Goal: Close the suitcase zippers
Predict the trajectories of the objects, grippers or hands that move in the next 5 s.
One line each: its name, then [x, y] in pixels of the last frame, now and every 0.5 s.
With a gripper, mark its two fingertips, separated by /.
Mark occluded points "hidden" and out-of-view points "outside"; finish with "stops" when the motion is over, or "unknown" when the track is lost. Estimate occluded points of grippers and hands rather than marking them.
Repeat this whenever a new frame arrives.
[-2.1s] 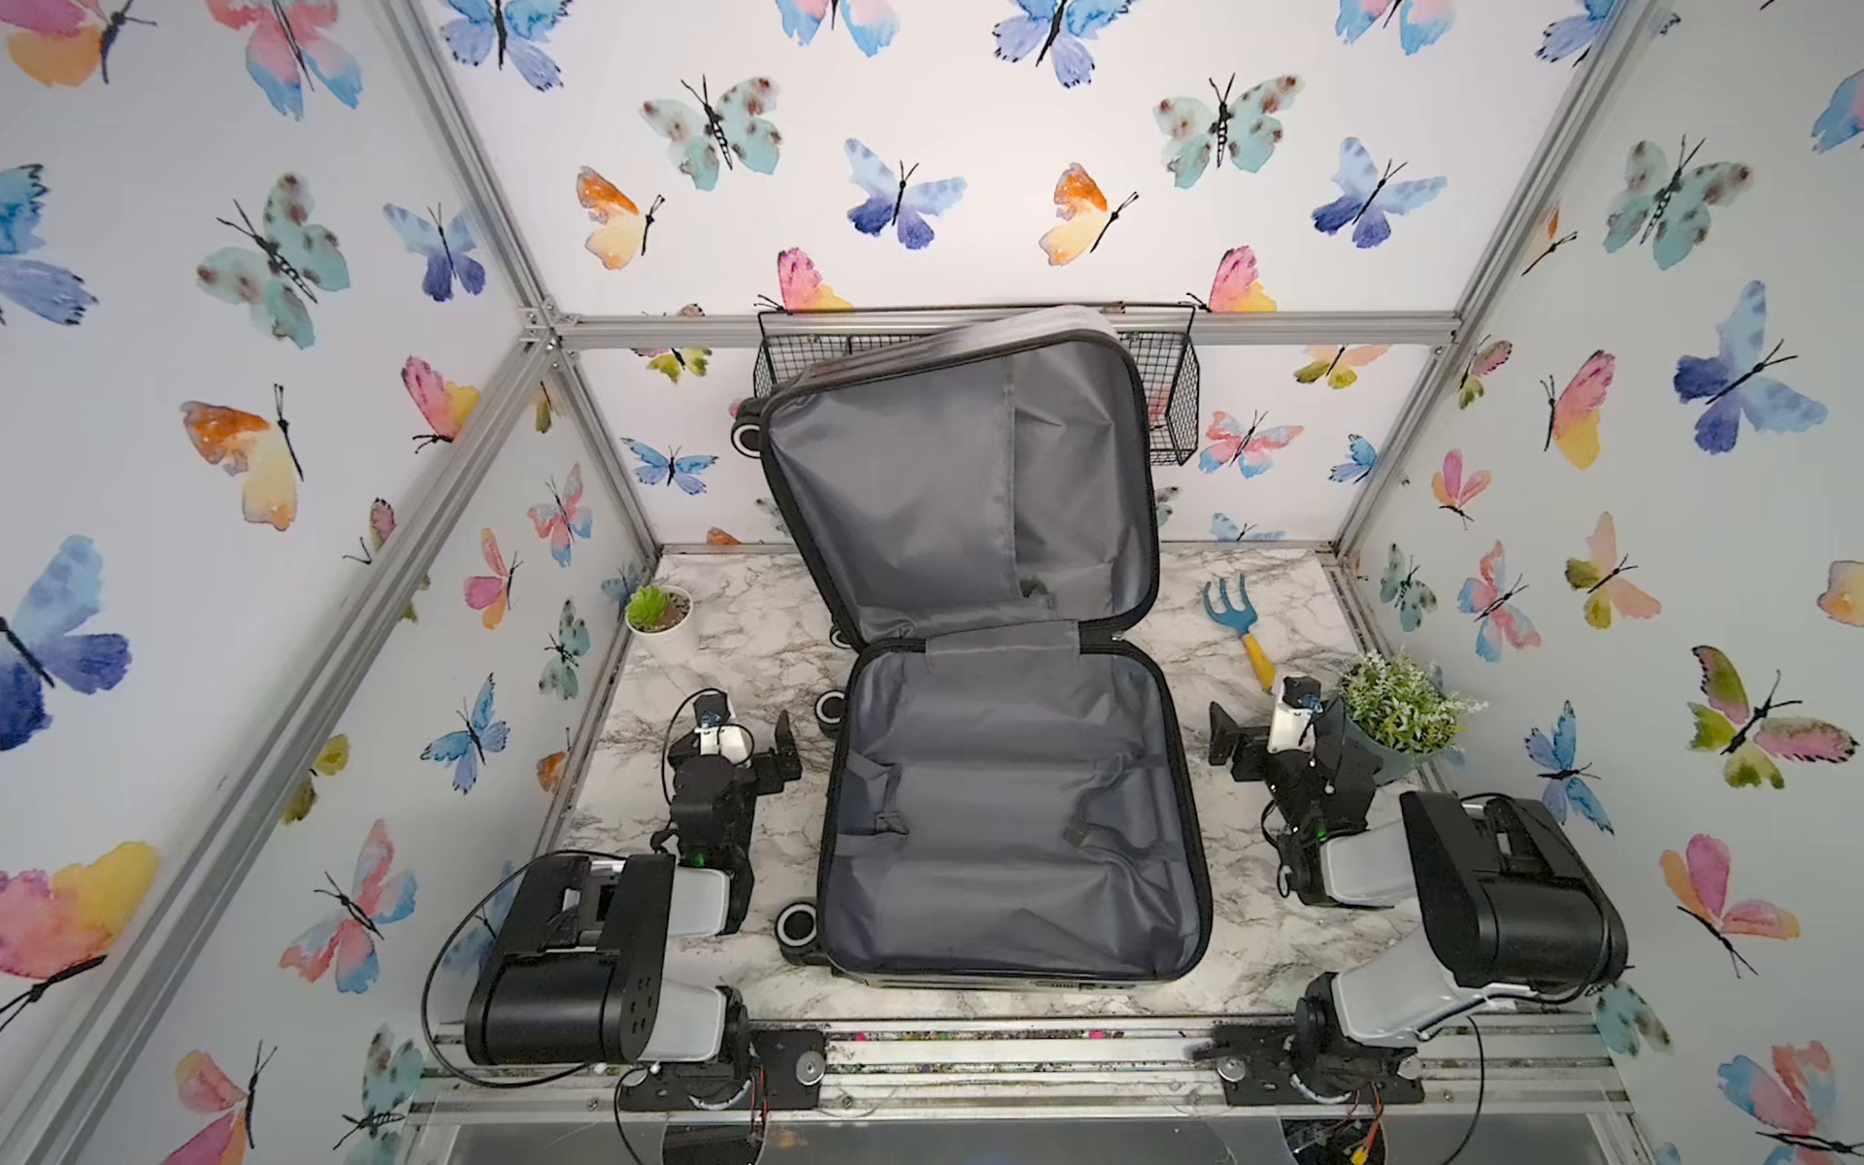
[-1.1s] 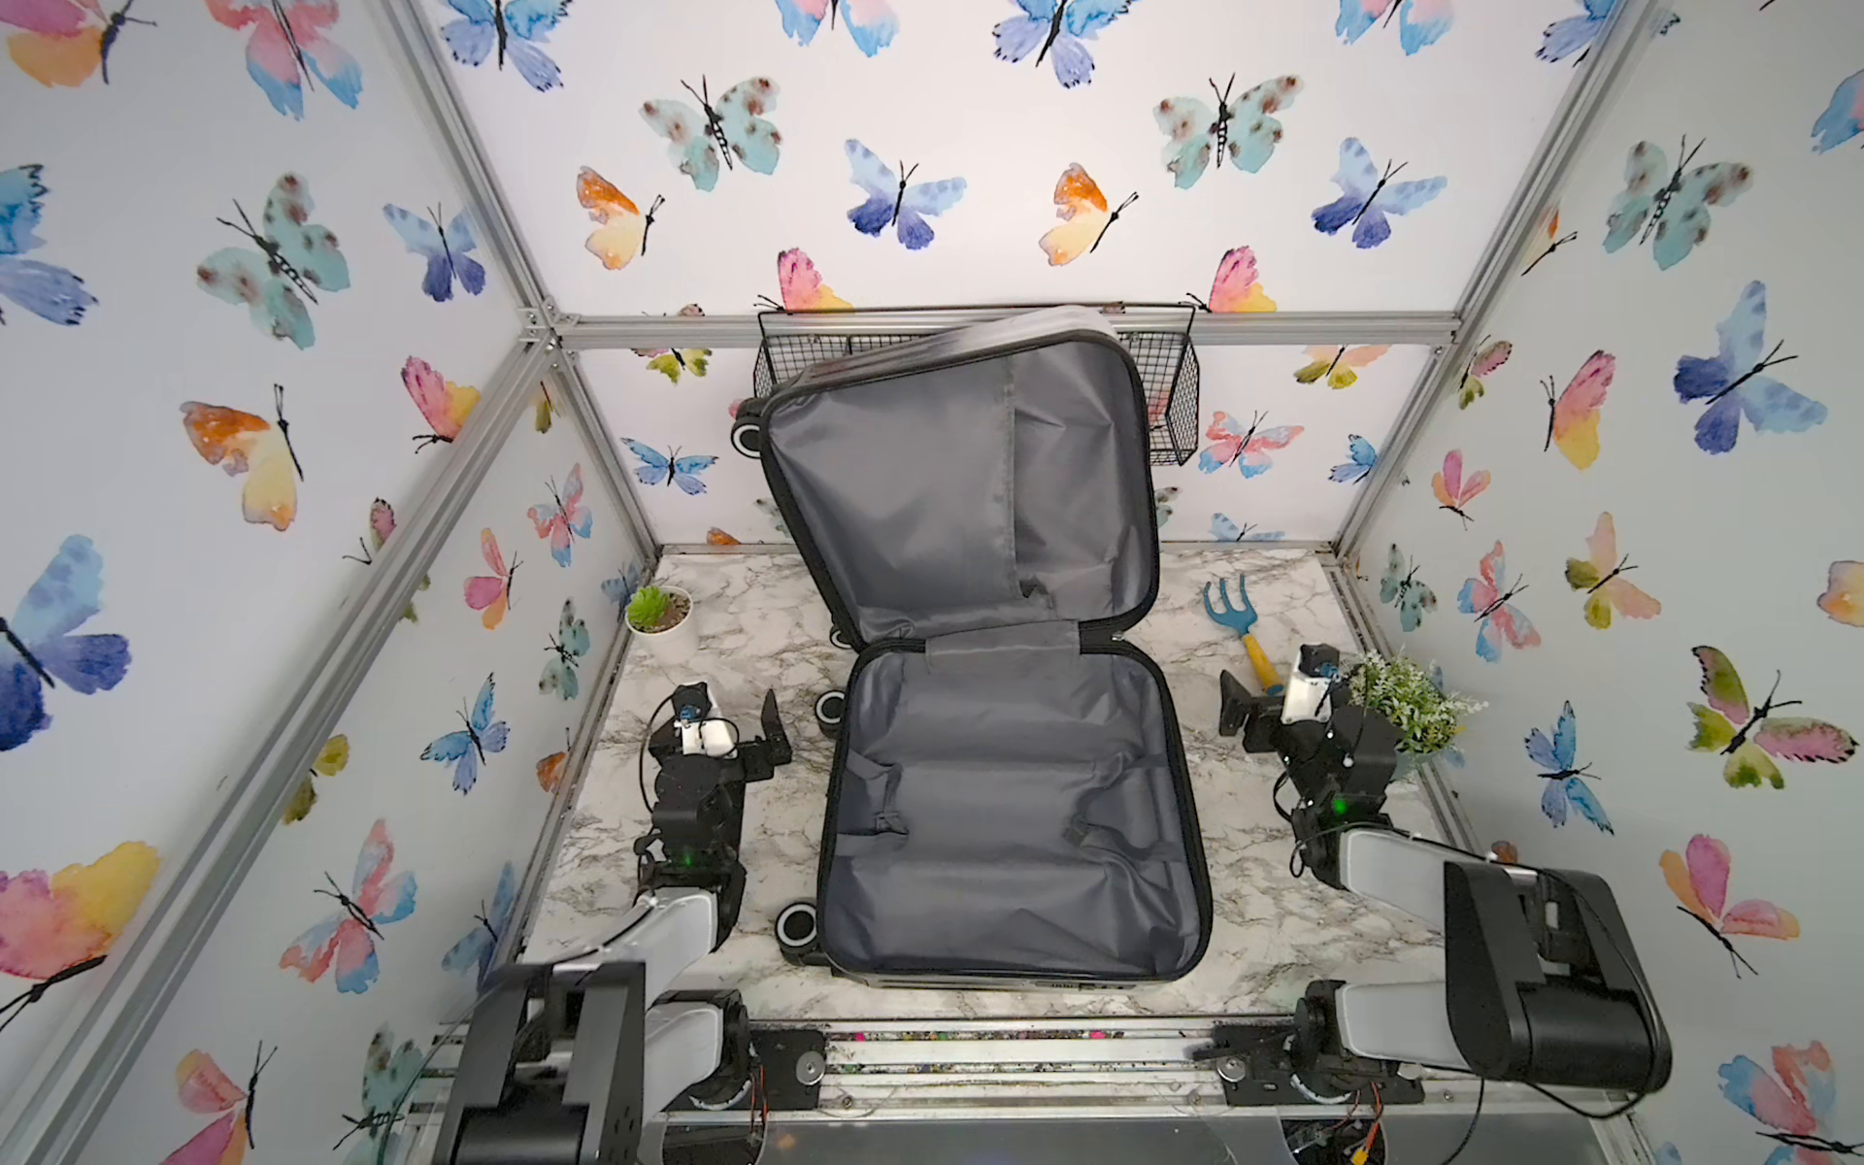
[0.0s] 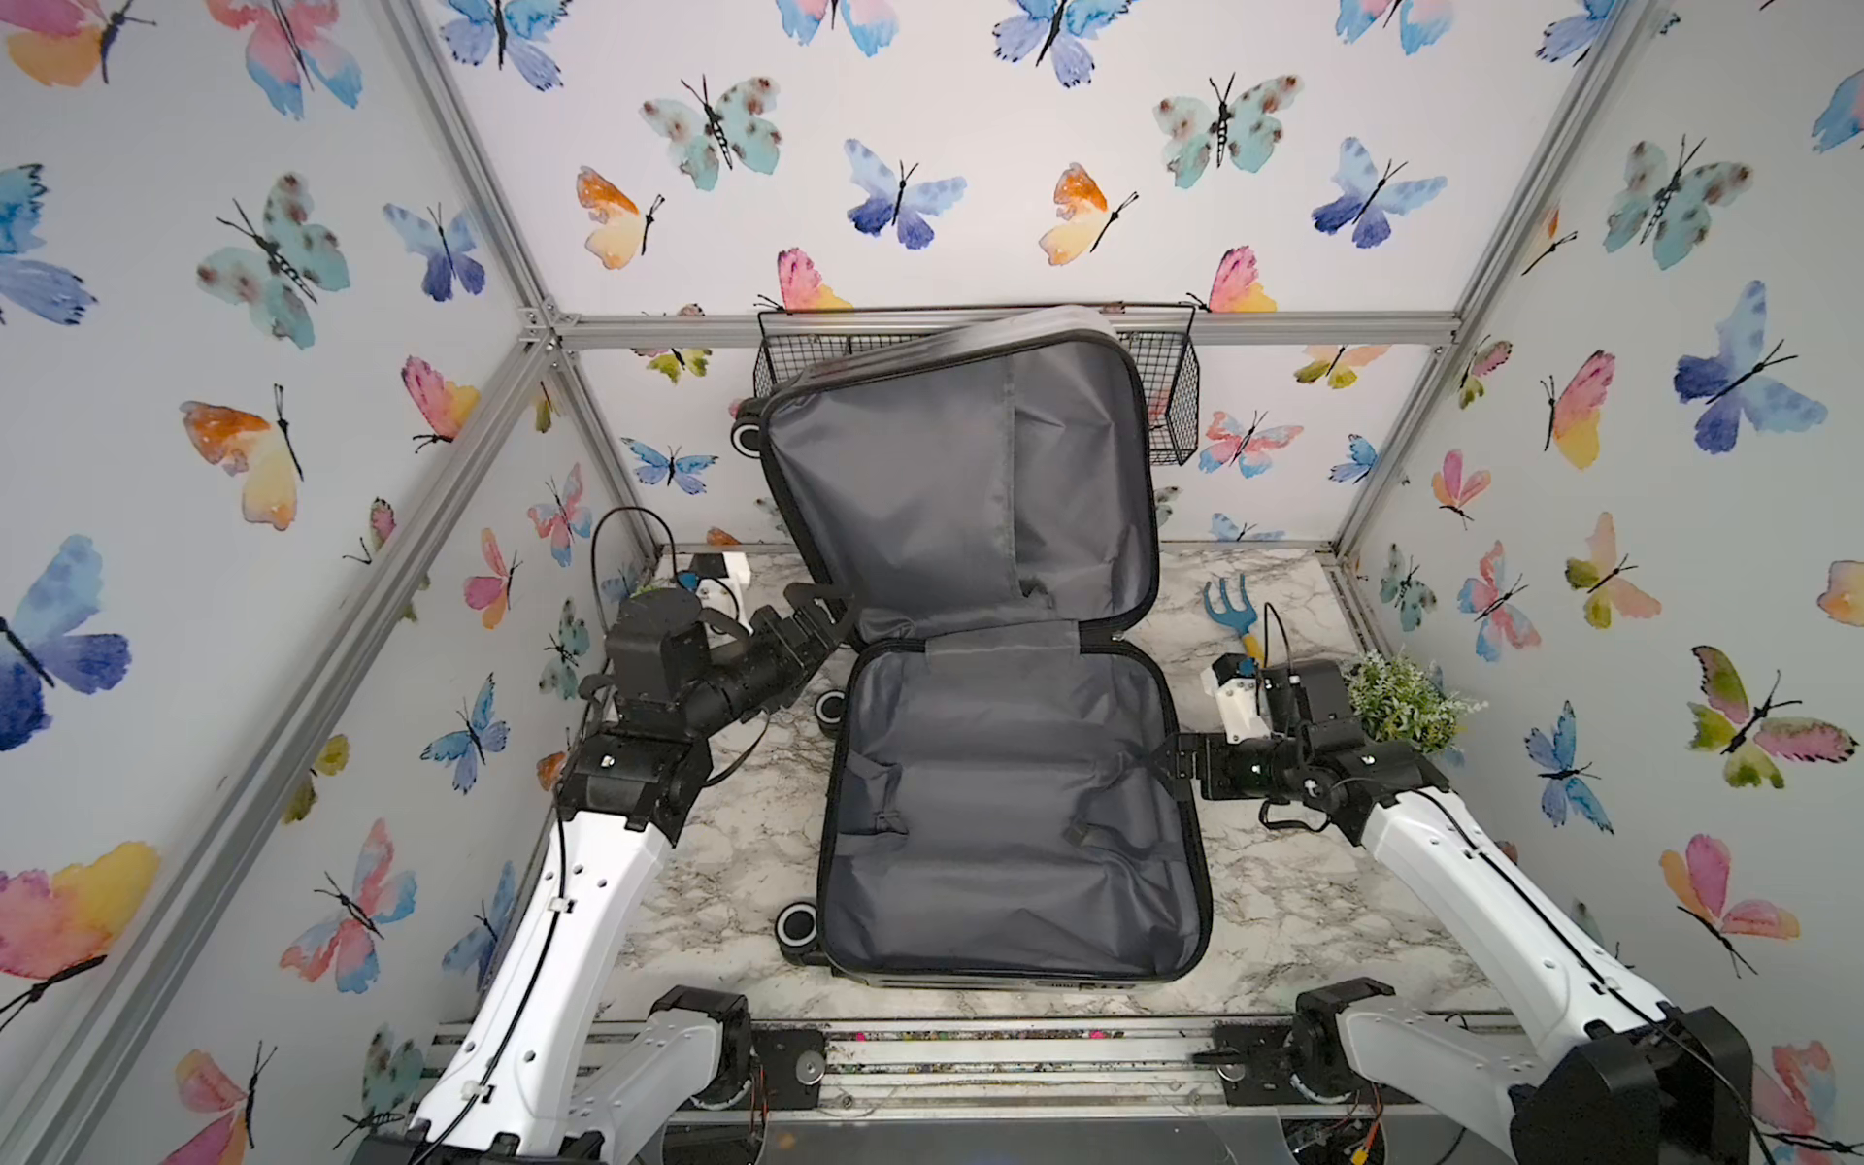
space-print suitcase: [984, 652] [984, 654] [984, 657] [984, 661] [984, 667] [996, 647] [964, 682] [954, 722] [932, 737] stops
robot's left gripper: [827, 638]/[861, 593] [845, 489]/[857, 418] [871, 406]/[879, 343] [862, 371]/[863, 336] [863, 362]/[863, 349] [956, 397]/[959, 386] [936, 545]/[941, 536] [868, 663]/[906, 615] [770, 608]/[830, 549] [645, 719]/[715, 660] [707, 716]/[763, 669]
robot's right gripper: [1150, 763]/[1214, 765] [1159, 775]/[1189, 781] [1171, 769]/[1186, 772] [1174, 766]/[1186, 768] [1172, 760]/[1183, 763] [1150, 738]/[1160, 743] [1129, 722]/[1137, 728] [1124, 709]/[1151, 727] [1152, 674]/[1188, 695] [1130, 651]/[1175, 661] [1130, 726]/[1167, 741]

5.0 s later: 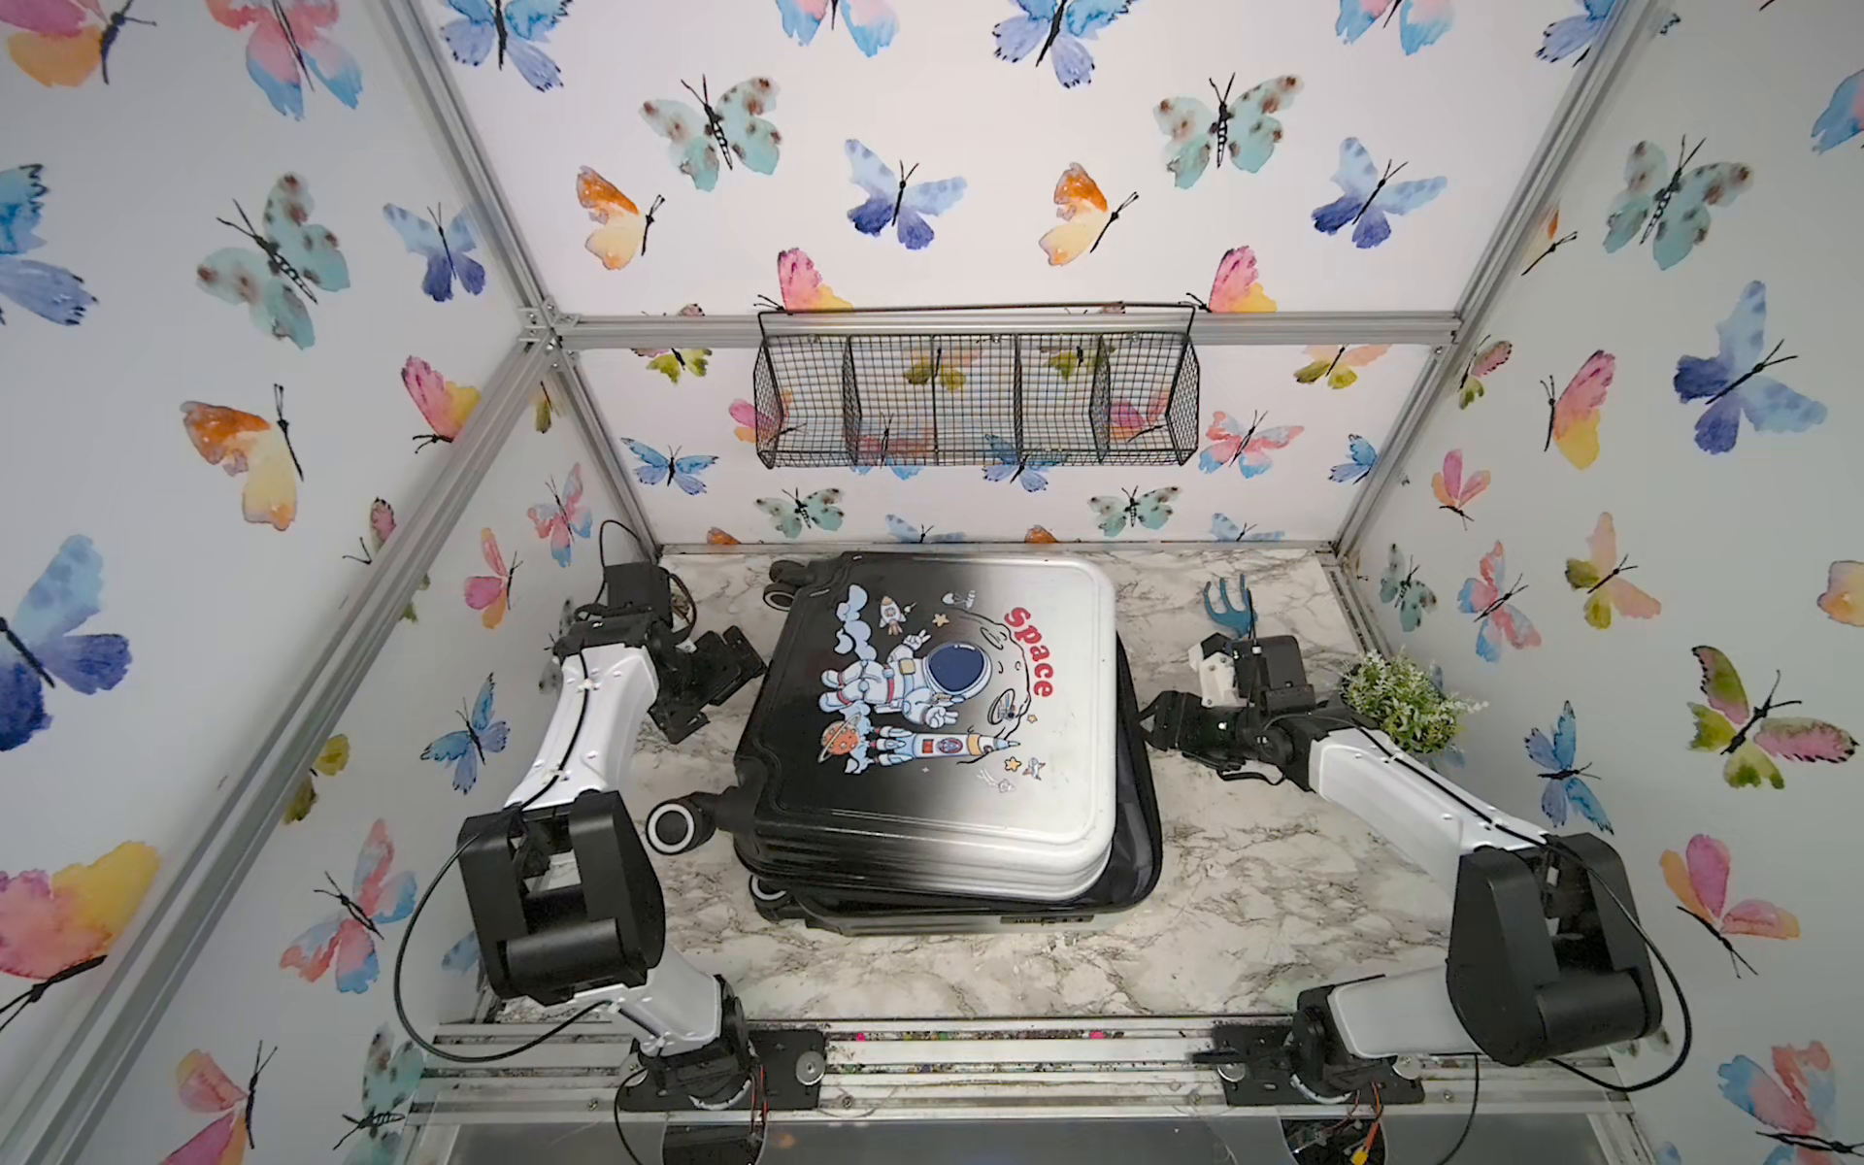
space-print suitcase: [935, 737] [947, 737] [918, 728] [912, 734] [912, 734] [913, 732] [914, 727] [910, 717] [907, 703] [912, 687] [914, 683]
robot's left gripper: [706, 716]/[763, 669] [747, 647]/[803, 606] [823, 568]/[877, 538] [802, 564]/[868, 539] [598, 735]/[671, 679] [722, 877]/[755, 826] [751, 845]/[756, 838] [740, 823]/[744, 819] [718, 743]/[722, 740] [728, 691]/[732, 689] [729, 674]/[733, 672]
robot's right gripper: [1130, 726]/[1167, 741] [1124, 732]/[1153, 745] [1083, 790]/[1112, 797] [1158, 760]/[1195, 772] [1123, 751]/[1154, 763] [1168, 671]/[1206, 687] [1158, 628]/[1197, 641] [1156, 626]/[1193, 637] [1128, 631]/[1157, 638] [1108, 703]/[1133, 704] [1116, 761]/[1145, 747]

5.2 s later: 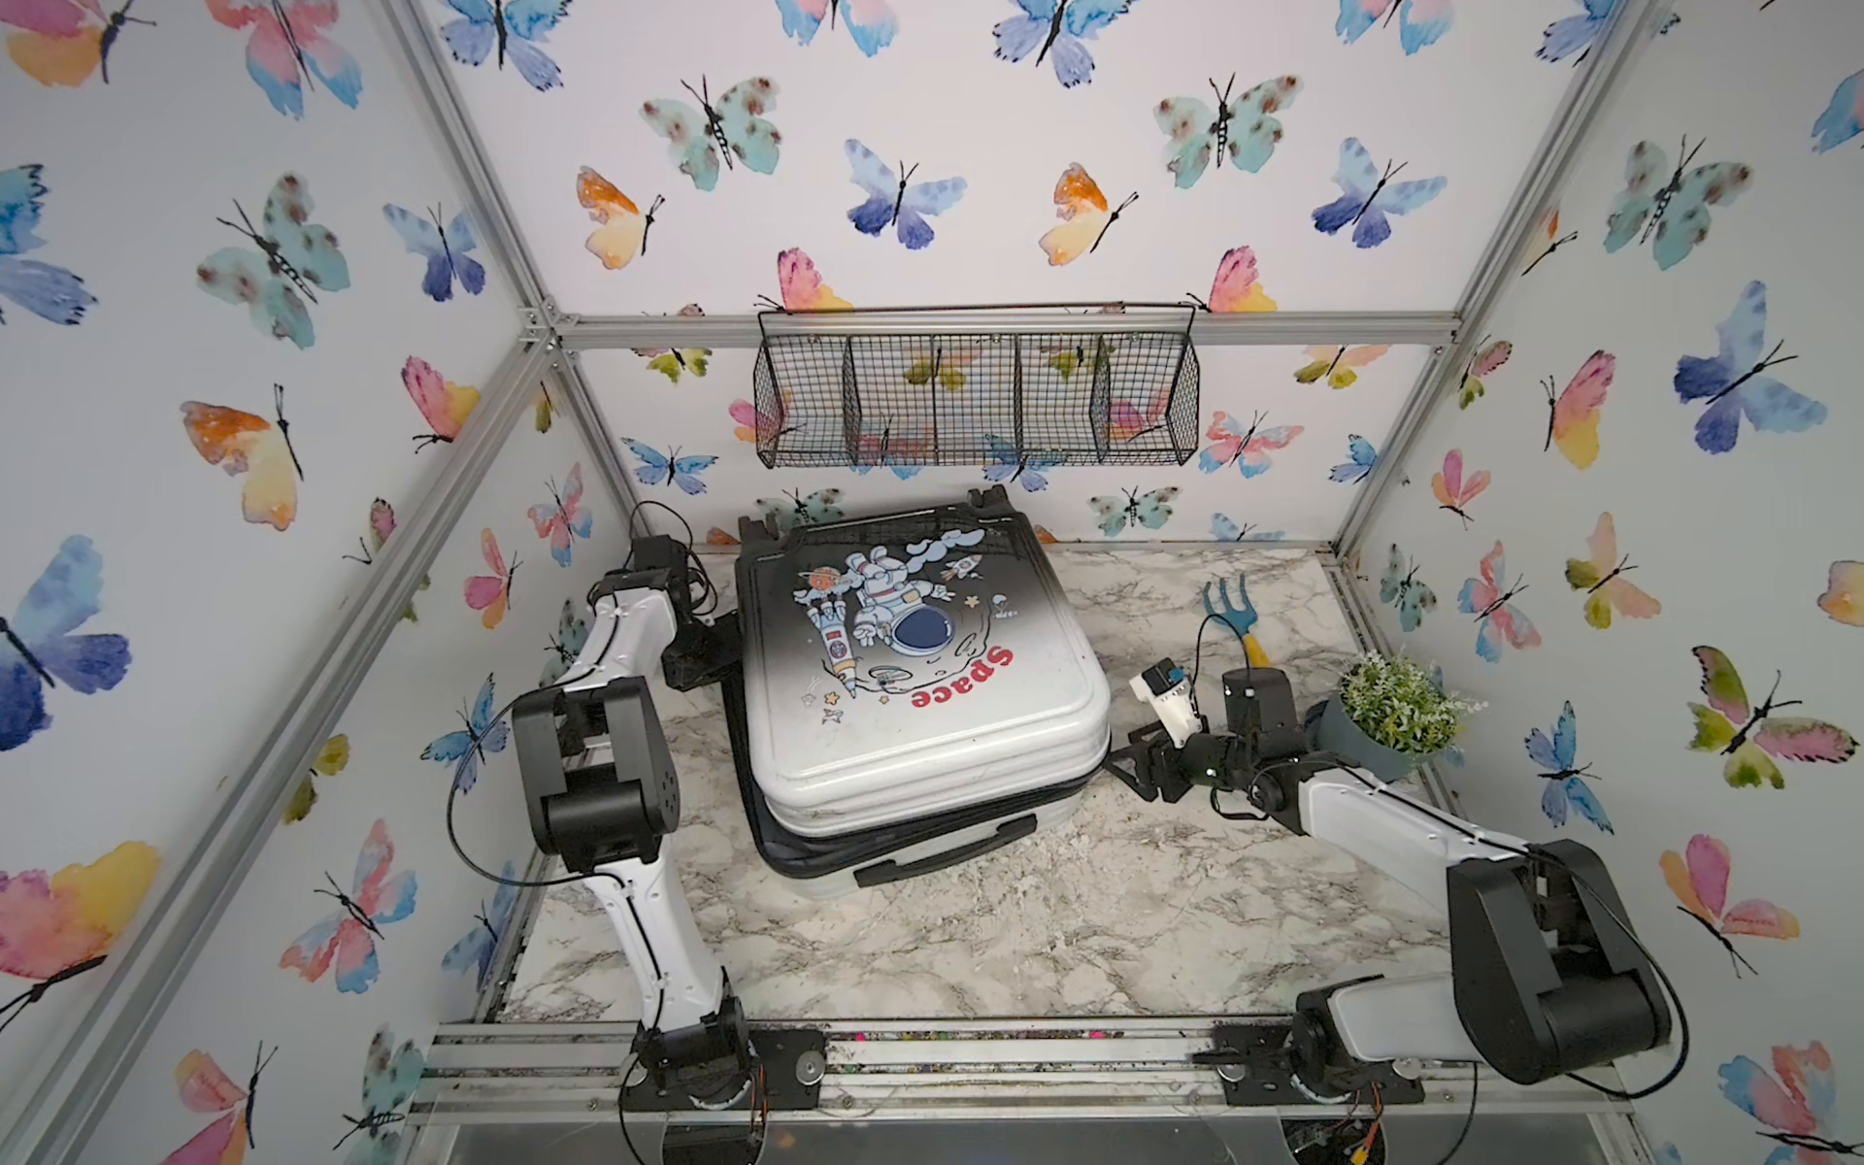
space-print suitcase: [914, 682] [912, 679] [906, 676] [893, 676] [874, 674] [863, 673] stops
robot's left gripper: [730, 671]/[733, 670] [732, 665]/[736, 664] [730, 657]/[733, 656] [719, 657]/[723, 655] [697, 660]/[700, 658] [687, 662]/[691, 660] stops
robot's right gripper: [1101, 763]/[1127, 742] [1083, 733]/[1096, 711] [1088, 766]/[1098, 741] [1073, 765]/[1082, 743] [1053, 771]/[1058, 750] [1052, 759]/[1059, 734] [1040, 759]/[1043, 737] [1036, 764]/[1038, 748] [1038, 755]/[1039, 745] [1046, 744]/[1046, 742] [1052, 762]/[1052, 760]

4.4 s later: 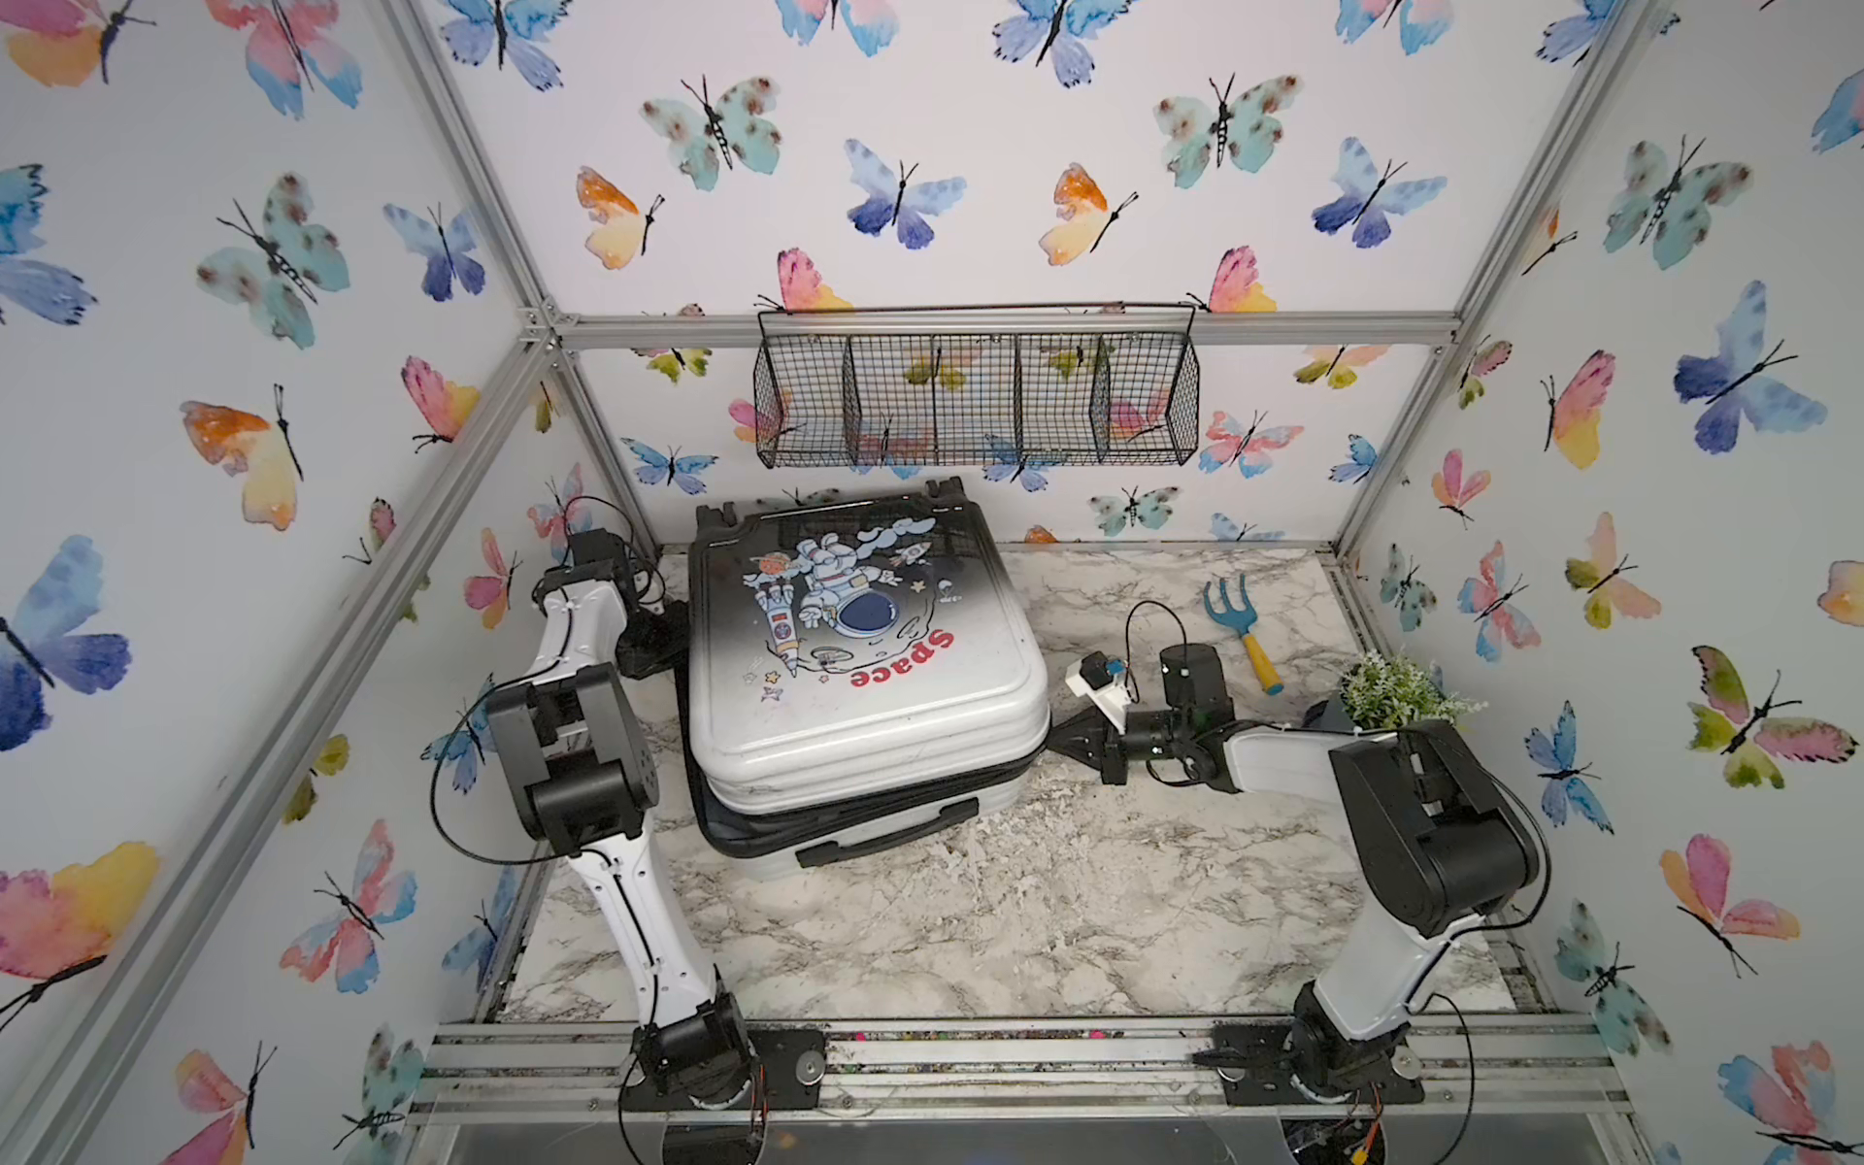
space-print suitcase: [859, 667] [854, 676] [843, 687] [831, 698] [827, 703] [836, 704] [861, 702] [883, 705] [904, 713] [919, 716] [906, 700]
robot's left gripper: [689, 656]/[692, 655] [684, 658]/[687, 656] [678, 656]/[682, 655] [677, 657]/[680, 655] [676, 657]/[679, 655] [677, 663]/[681, 661] [679, 694]/[683, 692] [690, 731]/[693, 728] [713, 737]/[717, 734] [728, 732]/[732, 729] [724, 752]/[727, 749]
robot's right gripper: [1041, 744]/[1041, 743] [1053, 753]/[1053, 752] [1037, 801]/[1037, 800] [997, 854]/[998, 853] [961, 887]/[961, 886] [924, 889]/[924, 887] [995, 818]/[996, 818] [957, 871]/[958, 869] [913, 902]/[913, 901] [892, 927]/[892, 926] [973, 852]/[973, 851]

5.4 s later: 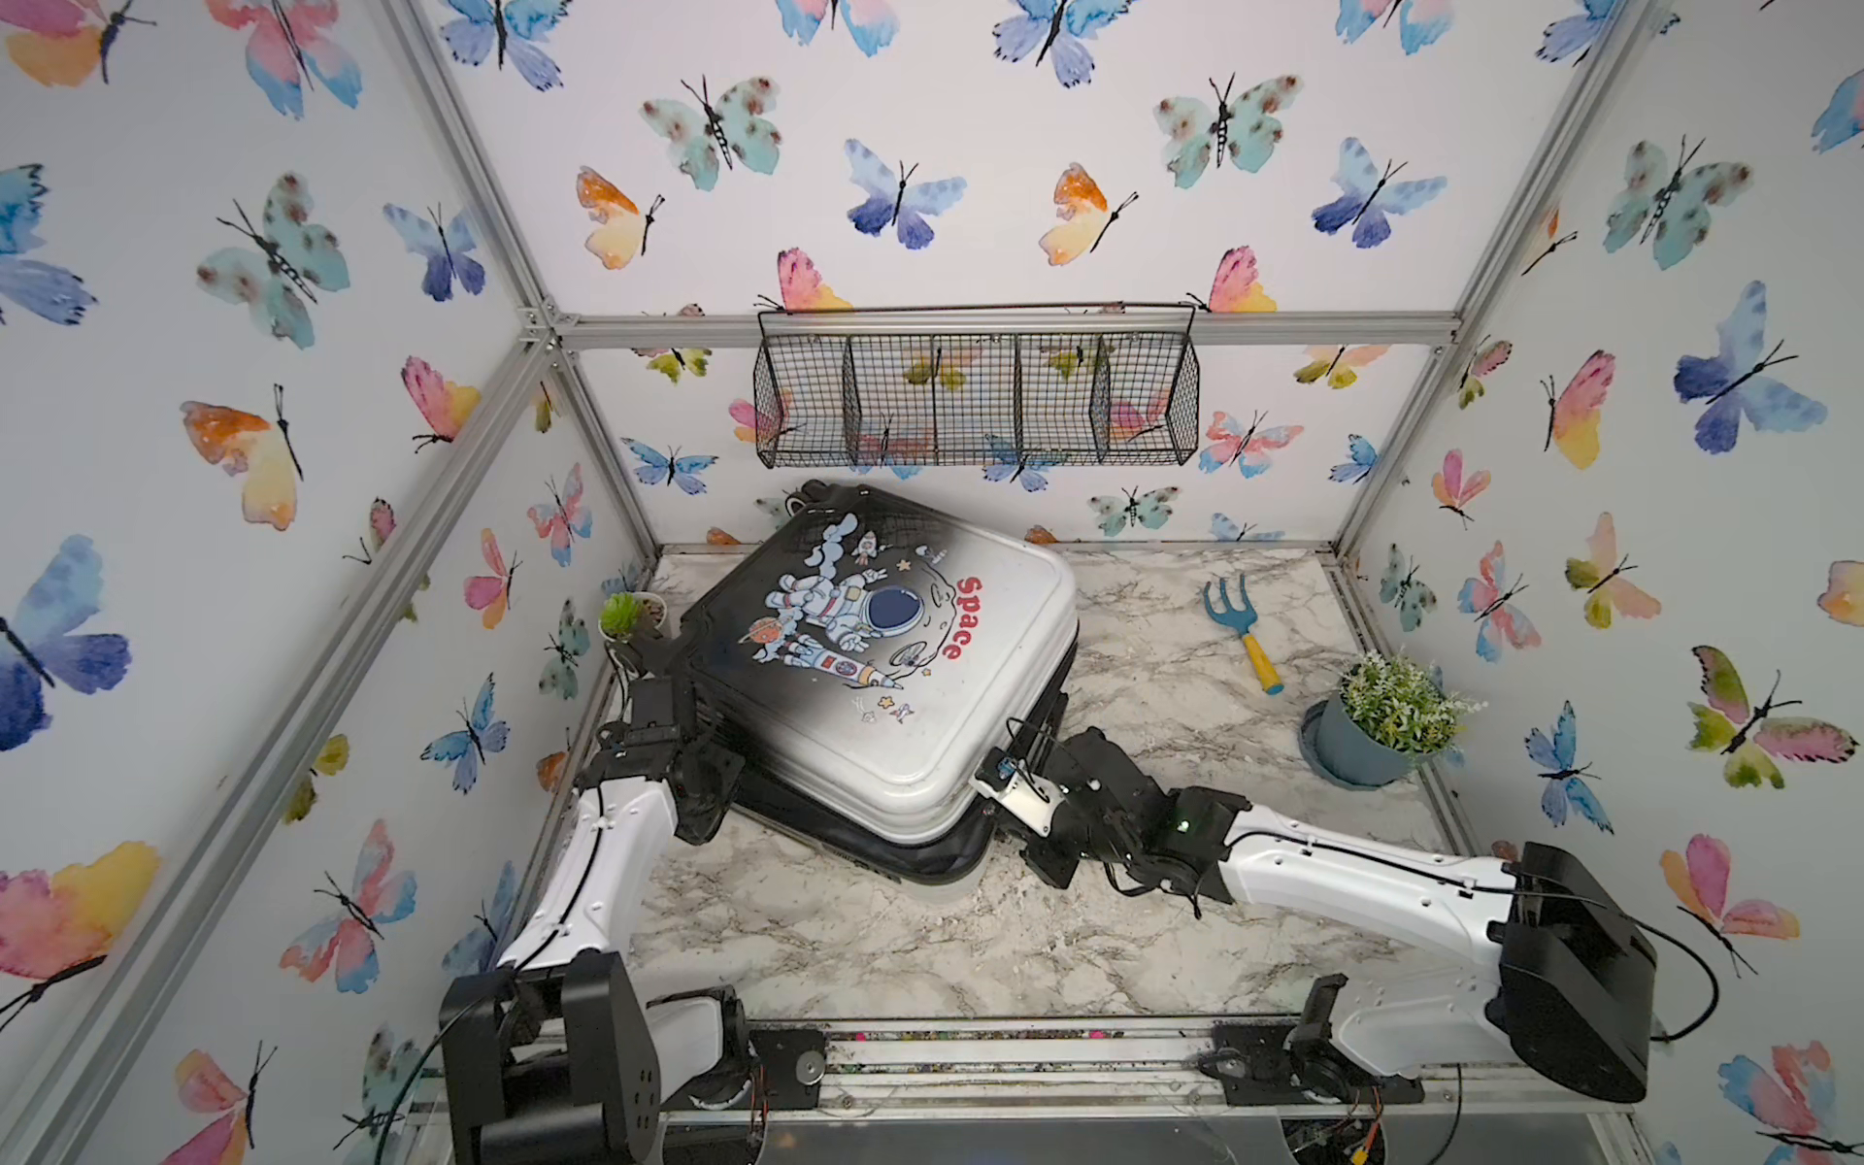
robot's right gripper: [1001, 830]/[1001, 829] [983, 882]/[984, 881] [994, 878]/[998, 869] [994, 869]/[1000, 856] [1003, 853]/[1012, 836] [1021, 821]/[1034, 801] [1026, 831]/[1038, 807] [1013, 838]/[1026, 810] [1028, 829]/[1038, 804] [1026, 812]/[1035, 793] [1034, 811]/[1037, 803]

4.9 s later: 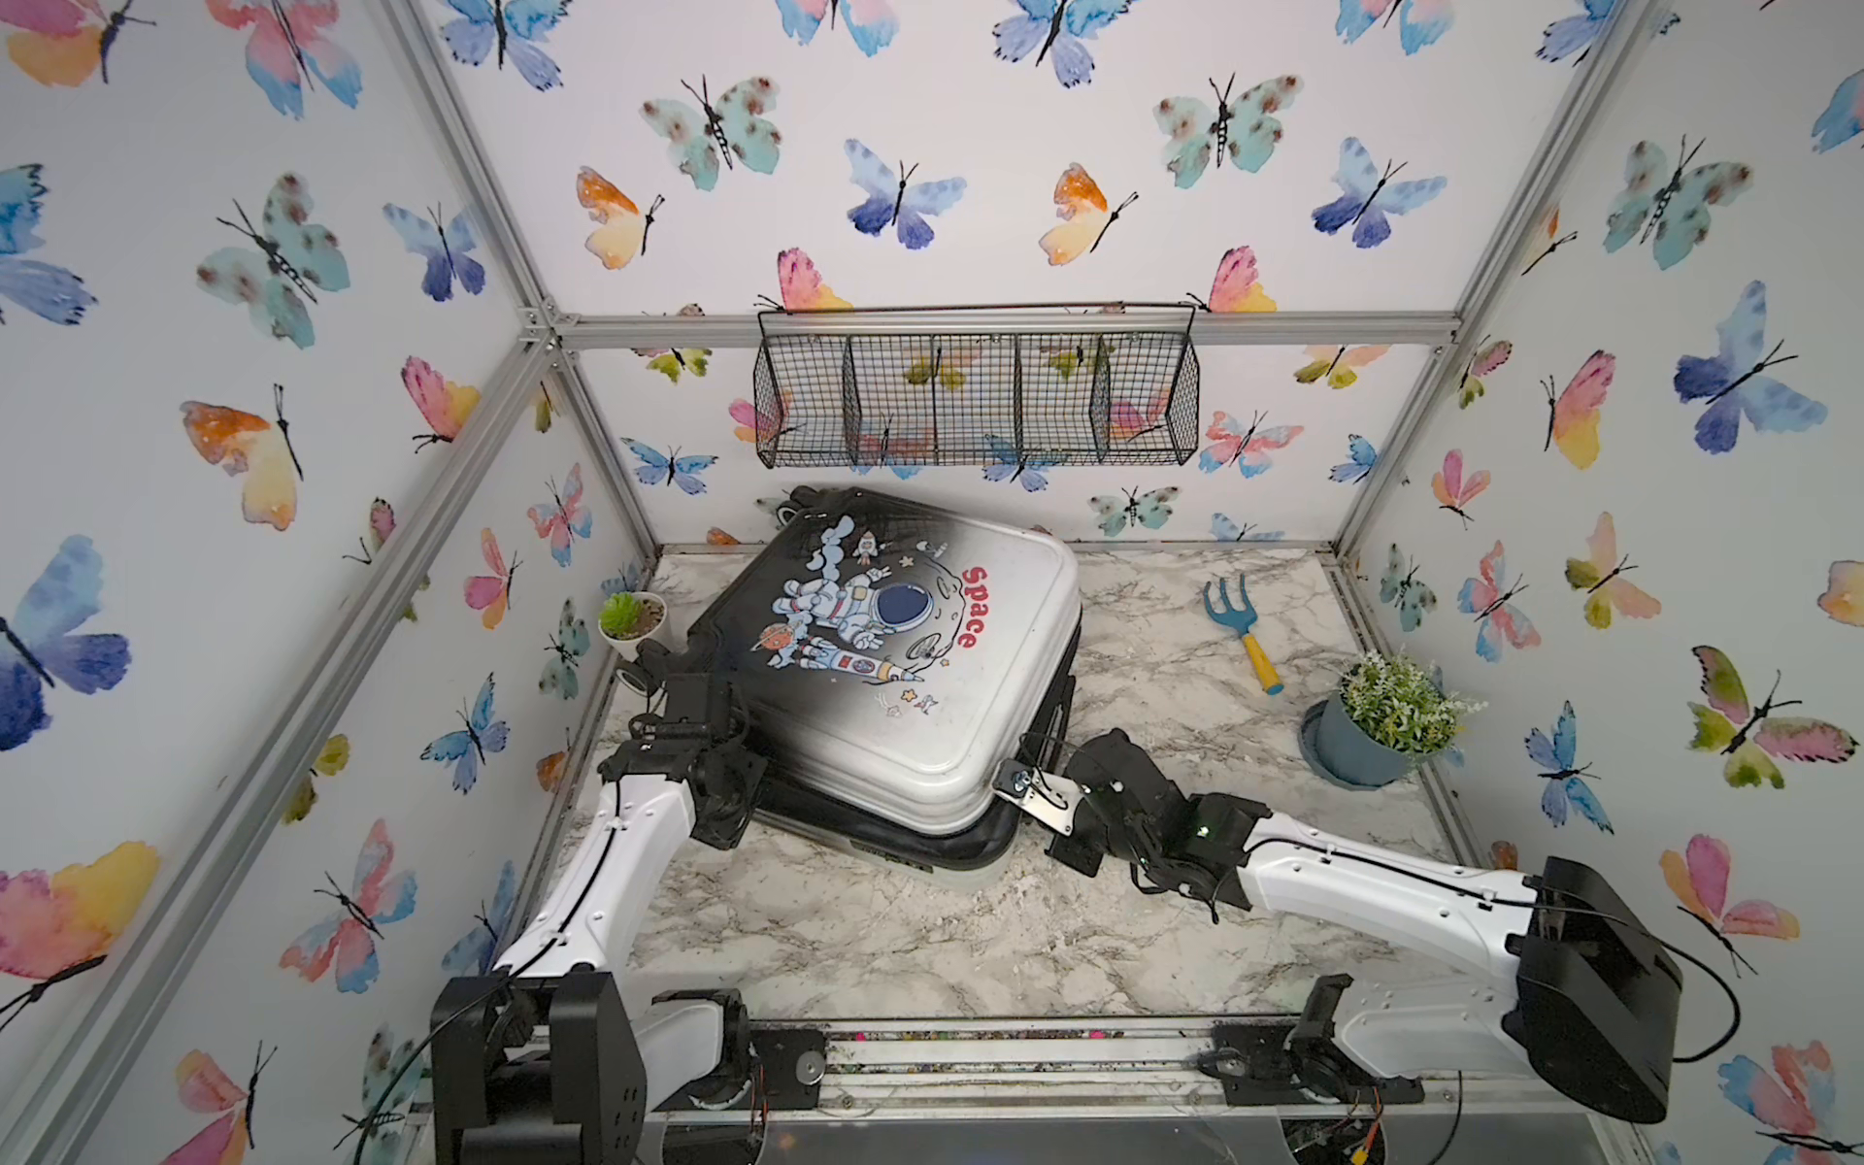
space-print suitcase: [880, 670] [894, 676] [907, 693] [920, 714] [931, 727] [894, 668] [889, 662] [896, 658] [911, 658] stops
robot's left gripper: [746, 804]/[748, 799] [751, 800]/[753, 795] [751, 800]/[754, 796] [745, 799]/[747, 795] [737, 787]/[740, 782] [749, 790]/[752, 785] [775, 813]/[792, 777] [697, 765]/[751, 718] [670, 681]/[739, 695] [706, 710]/[761, 745] [753, 730]/[806, 770]
robot's right gripper: [1032, 808]/[1035, 800] [1042, 827]/[1044, 819] [1029, 865]/[1031, 858] [993, 924]/[994, 916] [955, 951]/[957, 943] [1025, 833]/[1029, 827] [1077, 778]/[1081, 773] [1089, 760]/[1093, 756] [1110, 736]/[1114, 732] stops

